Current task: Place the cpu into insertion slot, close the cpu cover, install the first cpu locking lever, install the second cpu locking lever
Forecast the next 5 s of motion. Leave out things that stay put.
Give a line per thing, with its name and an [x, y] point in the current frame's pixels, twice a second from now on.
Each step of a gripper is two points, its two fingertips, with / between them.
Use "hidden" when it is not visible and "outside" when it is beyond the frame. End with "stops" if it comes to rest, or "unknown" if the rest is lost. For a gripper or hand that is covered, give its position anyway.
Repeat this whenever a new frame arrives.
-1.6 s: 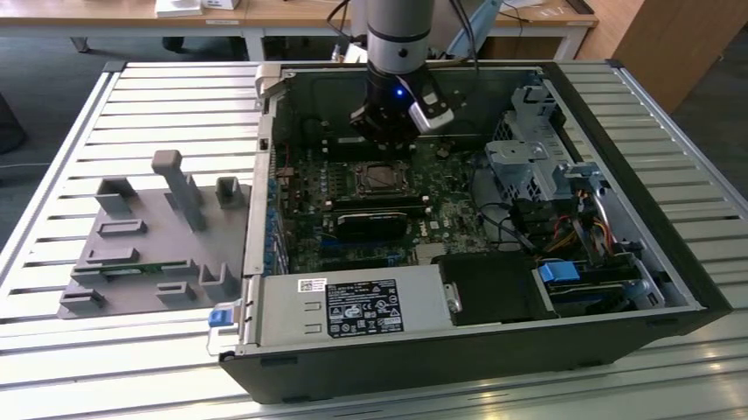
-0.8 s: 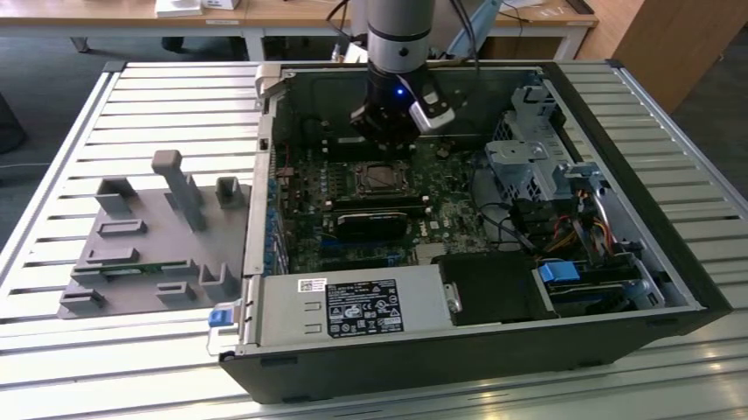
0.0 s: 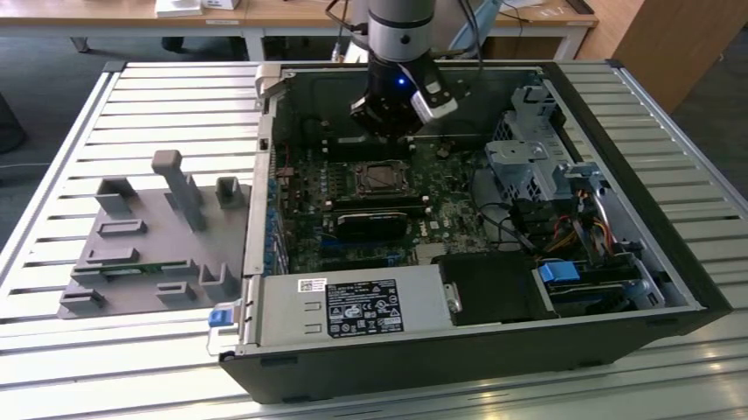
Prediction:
gripper: [390, 164]/[389, 164] [389, 163]/[389, 163] [389, 164]/[389, 164] [390, 167]/[389, 167] [390, 168]/[390, 168] [390, 170]/[390, 170] [391, 174]/[391, 174] [392, 179]/[392, 179] [393, 185]/[393, 185] [394, 189]/[394, 189] [395, 191]/[394, 191]

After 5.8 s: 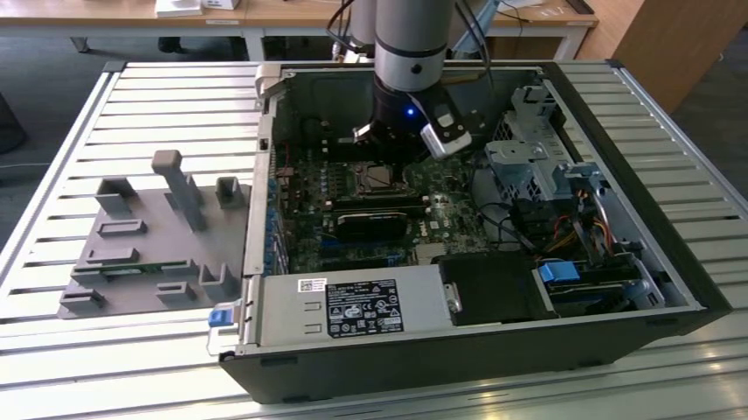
gripper: [395, 194]/[395, 194] [395, 193]/[395, 194] [396, 196]/[395, 196] [392, 197]/[392, 197] [384, 198]/[384, 198] [378, 199]/[377, 199] [378, 200]/[377, 200] [376, 200]/[375, 201] [373, 202]/[373, 202] [372, 206]/[371, 206] [370, 208]/[370, 208]

